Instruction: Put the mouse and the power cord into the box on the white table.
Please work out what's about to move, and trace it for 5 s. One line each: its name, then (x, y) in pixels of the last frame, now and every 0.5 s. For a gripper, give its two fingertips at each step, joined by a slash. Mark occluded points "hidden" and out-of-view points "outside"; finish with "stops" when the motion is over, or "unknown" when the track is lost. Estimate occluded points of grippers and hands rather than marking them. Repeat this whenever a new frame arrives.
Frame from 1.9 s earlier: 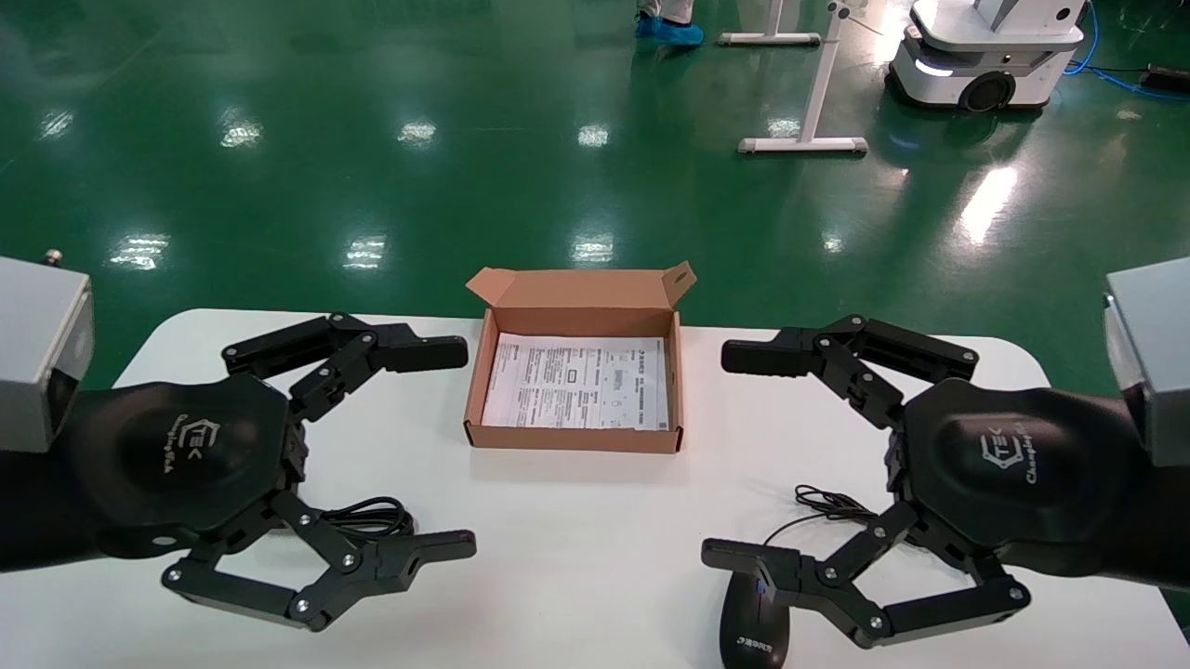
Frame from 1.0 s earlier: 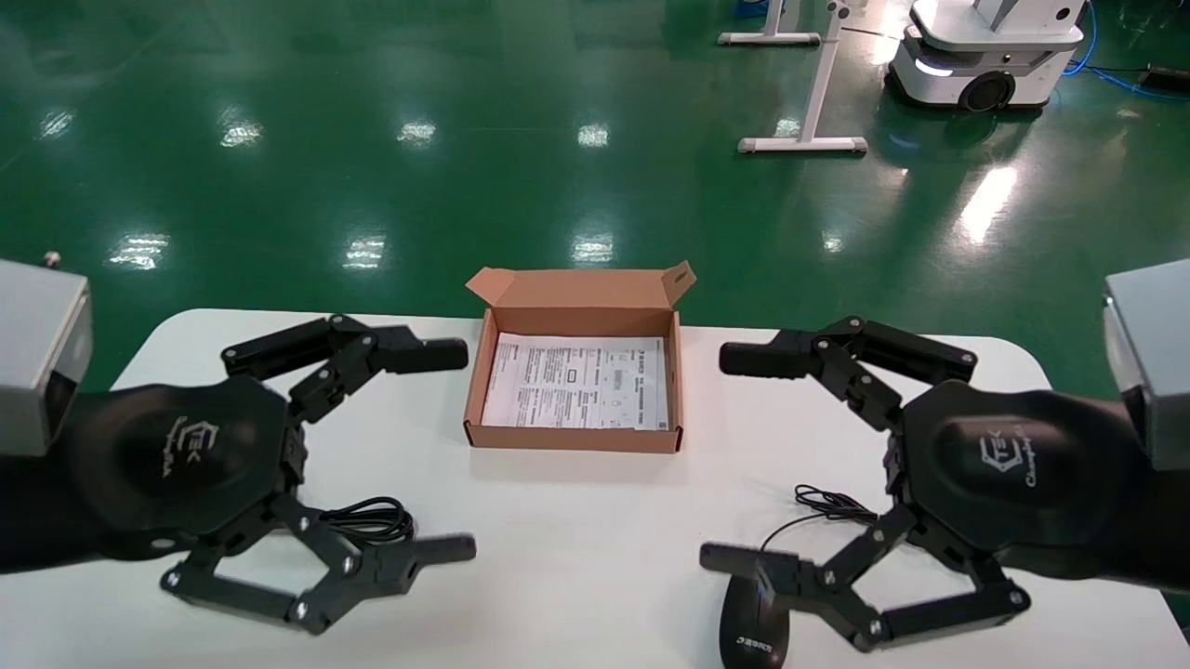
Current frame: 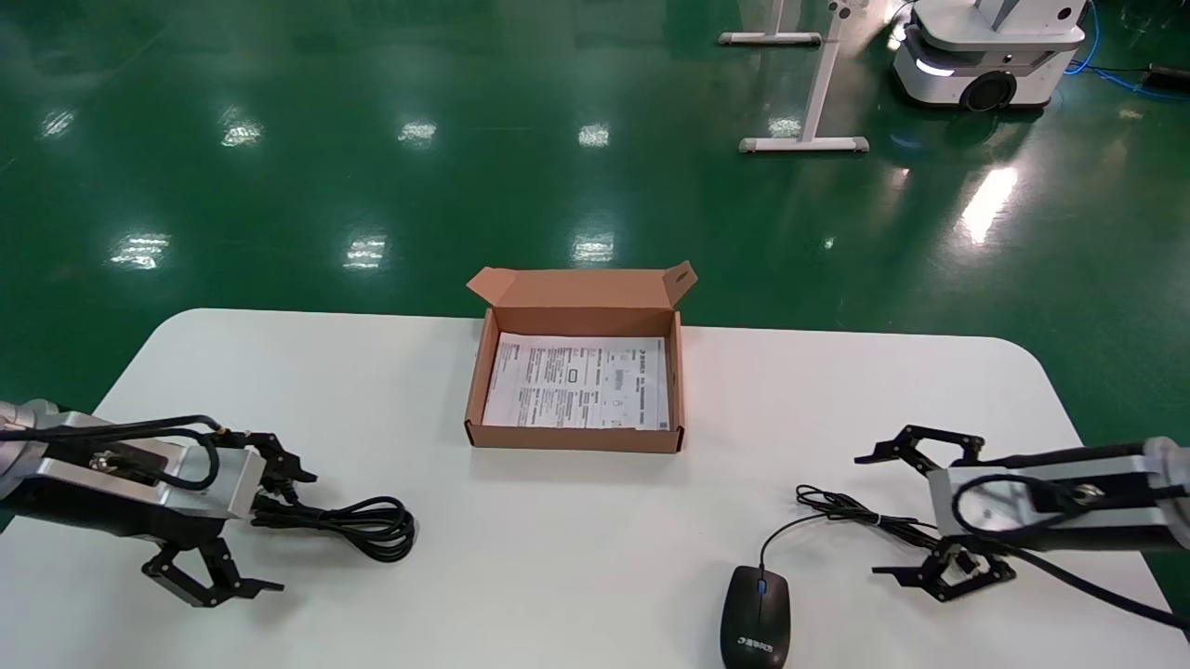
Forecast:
black wired mouse: (755, 619) (755, 619) (756, 618) (757, 618) (759, 617) (712, 522) (666, 427) (608, 307) (567, 322) (552, 347) (550, 350)
coiled black power cord: (337, 526) (337, 526) (337, 526) (338, 526) (338, 526) (352, 363) (365, 201) (368, 52) (350, 59) (346, 74) (390, 160)
robot's left gripper: (277, 574)/(310, 488) (277, 563)/(306, 482) (282, 558)/(306, 483) (292, 548)/(310, 495) (300, 530)/(307, 510) (279, 332)/(279, 324) (308, 95)/(306, 87) (341, 74)/(339, 65) (330, 76)/(327, 69) (326, 92)/(323, 84) (340, 131)/(338, 124)
robot's right gripper: (887, 552)/(873, 466) (883, 541)/(874, 460) (878, 538)/(870, 463) (870, 525)/(865, 474) (865, 507)/(863, 488) (870, 355)/(871, 349) (749, 204)/(751, 199) (654, 230)/(656, 225) (618, 282)/(620, 278) (602, 337)/(603, 331) (620, 330)/(624, 311)

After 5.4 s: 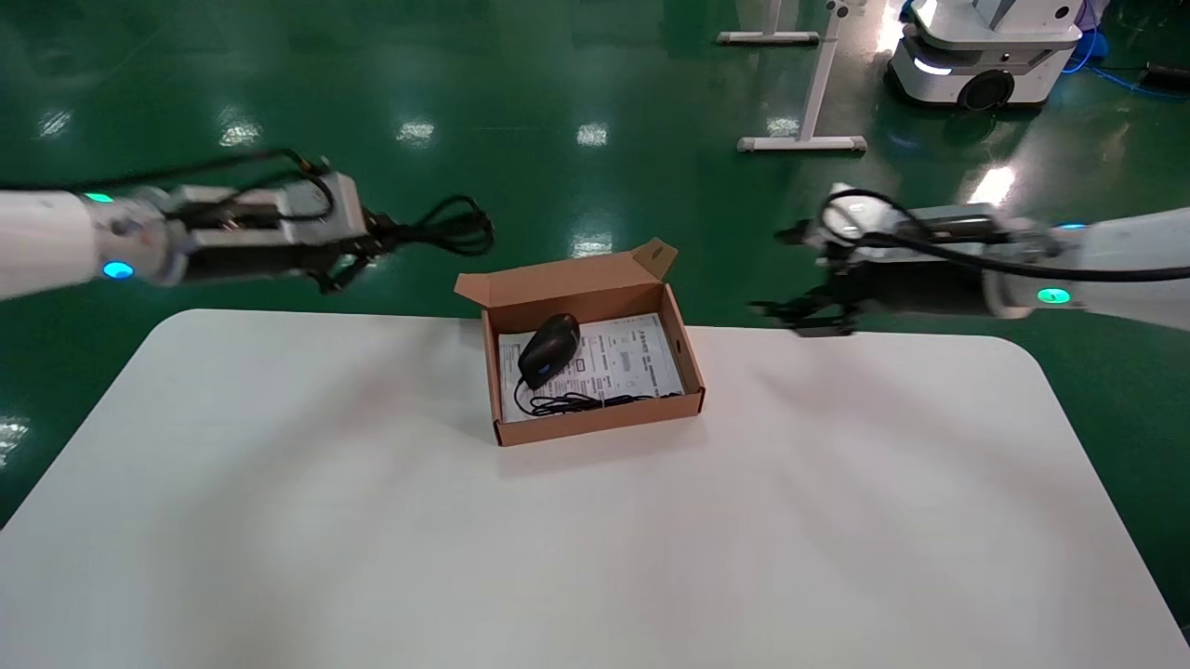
coiled black power cord: (426, 229) (541, 269) (601, 305) (586, 312) (575, 318) stops
robot's left gripper: (409, 230)/(408, 224) (513, 283)/(513, 277) (564, 309)/(564, 303) (572, 318)/(572, 310) (579, 319)/(576, 291) (568, 320)/(551, 259) (530, 343)/(503, 254) (477, 434)/(461, 311) (436, 552)/(441, 390) (441, 535)/(443, 379) (444, 527)/(444, 374)
robot's right gripper: (758, 299)/(771, 258) (869, 312)/(894, 250) (877, 314)/(908, 247) (876, 316)/(907, 250) (844, 302)/(880, 237) (803, 291)/(843, 223) (771, 314)/(809, 233) (746, 422)/(770, 306) (743, 561)/(747, 397) (743, 540)/(749, 384) (743, 532)/(750, 379)

